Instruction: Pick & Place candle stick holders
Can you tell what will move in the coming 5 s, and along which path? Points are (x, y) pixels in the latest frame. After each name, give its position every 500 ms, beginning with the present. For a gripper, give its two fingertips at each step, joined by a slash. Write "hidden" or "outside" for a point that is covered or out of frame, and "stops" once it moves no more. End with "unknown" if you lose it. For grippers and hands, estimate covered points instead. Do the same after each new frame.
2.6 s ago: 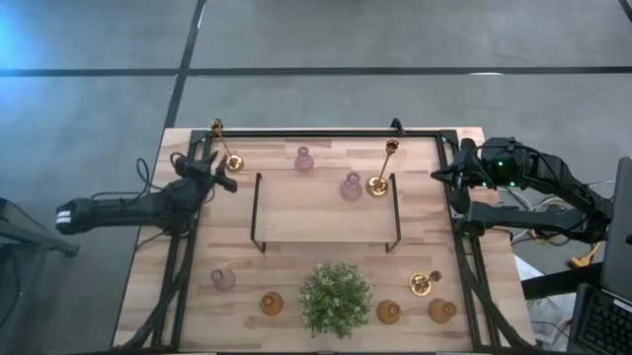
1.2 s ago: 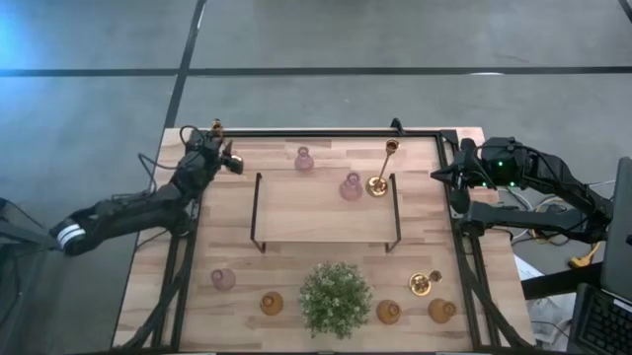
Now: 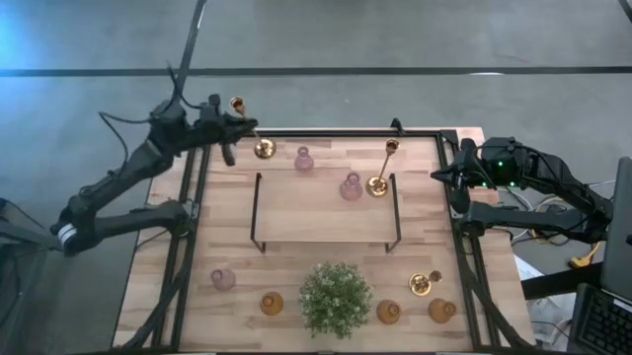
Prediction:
tall gold candlestick holder: (253, 129) (262, 159) (267, 167) stops
robot's left gripper: (254, 119)/(254, 120) (272, 162)/(272, 163) (278, 170)/(278, 171) (272, 161)/(272, 163) (272, 160)/(272, 161) (273, 160)/(273, 163) (273, 159)/(272, 164) (274, 157)/(272, 167) (251, 158)/(251, 170) (222, 199)/(221, 207) (225, 212)/(224, 220)

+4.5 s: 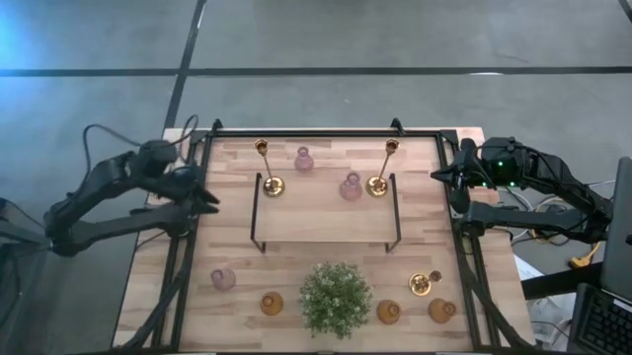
purple glass candle holder: (223, 279) (223, 279) (223, 279) (223, 279) (223, 279) (223, 279) (223, 278) (223, 275) (223, 271) (224, 266) (225, 261)
robot's left gripper: (220, 200)/(220, 208) (226, 214)/(225, 221) (233, 231)/(233, 240) (227, 259)/(228, 269) (215, 276)/(217, 286) (207, 291)/(212, 301) (209, 294)/(215, 304) (217, 281)/(223, 290) (228, 270)/(235, 279) (231, 260)/(238, 268) (234, 252)/(240, 261)

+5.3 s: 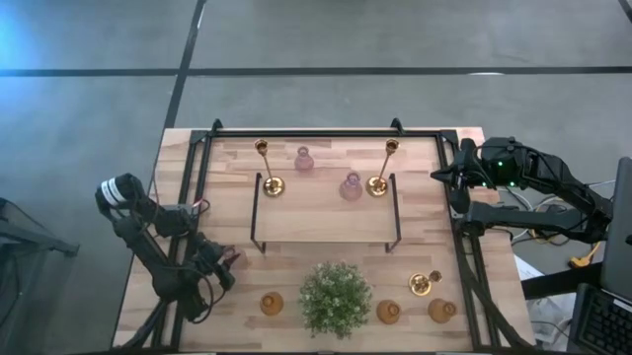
purple glass candle holder: (226, 258) (234, 242) (243, 226) (260, 215) (286, 211) (293, 199) (290, 199) (293, 196) (293, 191) stops
robot's left gripper: (236, 253)/(241, 260) (232, 250)/(237, 257) (228, 222)/(232, 232) (269, 198)/(272, 209) (295, 197)/(299, 207) (301, 186)/(307, 193) (291, 183)/(299, 188) (294, 179)/(302, 184) (294, 176)/(302, 180) stops

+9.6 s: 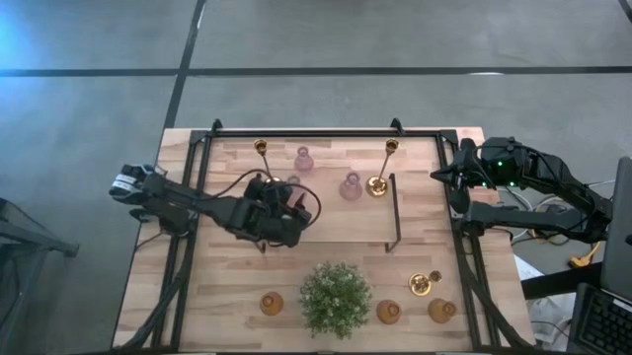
robot's left gripper: (288, 181)/(305, 192) (288, 195)/(304, 208) (274, 220)/(283, 239) (259, 219)/(259, 220) (248, 220)/(248, 221) (248, 216)/(248, 217) (248, 218)/(248, 218) (252, 223)/(252, 224) stops
robot's right gripper: (429, 177)/(429, 176) (429, 177)/(429, 176) (429, 176)/(429, 176) (429, 176)/(429, 176) (429, 177)/(429, 176) (429, 177)/(429, 176) (429, 177)/(429, 176) (429, 176)/(429, 176) (429, 176)/(429, 176) (428, 175)/(429, 175) (424, 161)/(424, 161)

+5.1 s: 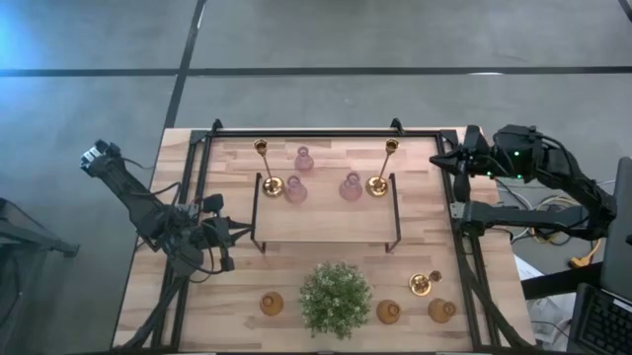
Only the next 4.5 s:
robot's right gripper: (428, 161)/(428, 161) (412, 192)/(412, 192) (401, 224)/(401, 224) (371, 219)/(371, 219) (358, 206)/(360, 200) (345, 206)/(348, 194) (342, 203)/(345, 192) (346, 193)/(350, 181) (347, 189)/(350, 177) (350, 189)/(352, 178)

